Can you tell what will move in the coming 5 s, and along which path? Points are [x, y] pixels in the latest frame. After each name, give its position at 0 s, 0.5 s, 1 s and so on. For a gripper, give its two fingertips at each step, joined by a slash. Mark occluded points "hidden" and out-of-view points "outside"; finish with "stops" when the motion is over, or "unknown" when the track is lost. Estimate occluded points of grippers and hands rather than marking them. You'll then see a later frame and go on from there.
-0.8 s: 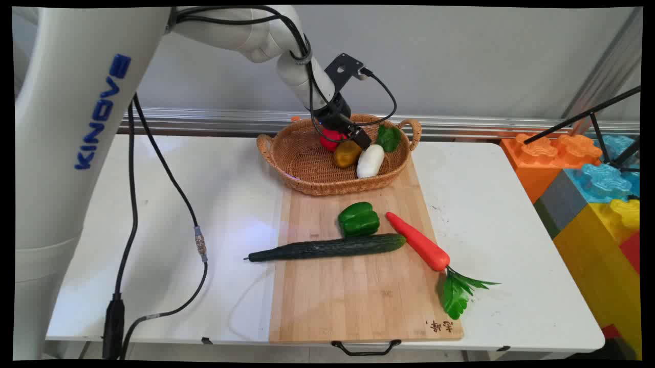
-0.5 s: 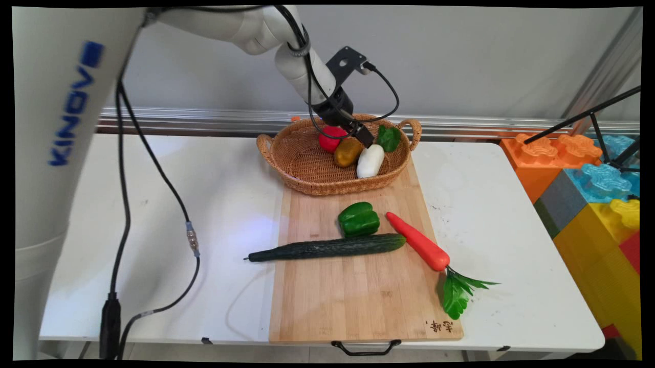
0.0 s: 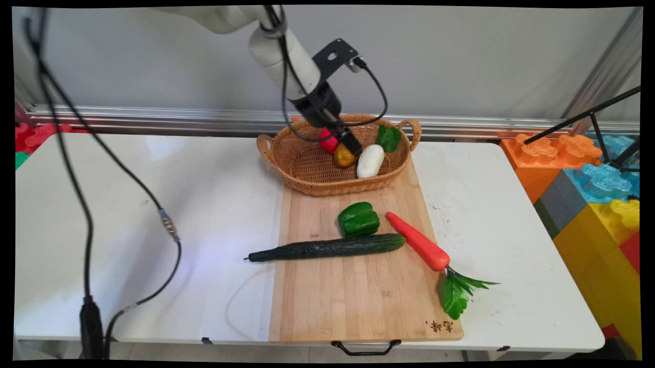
long dark green cucumber: [330, 247] [330, 247] [330, 247] [330, 247] [330, 247] [330, 247] [335, 237] [344, 221] [357, 189] [374, 130] [378, 141]
black robot gripper: [360, 154]/[350, 128] [324, 190]/[317, 158] [302, 218]/[301, 183] [292, 242]/[299, 207] [298, 257]/[303, 221] [304, 258]/[307, 231] [310, 247]/[312, 226] [316, 230]/[318, 213] [327, 198]/[327, 184] [348, 142]/[346, 128] [352, 149]/[350, 135]

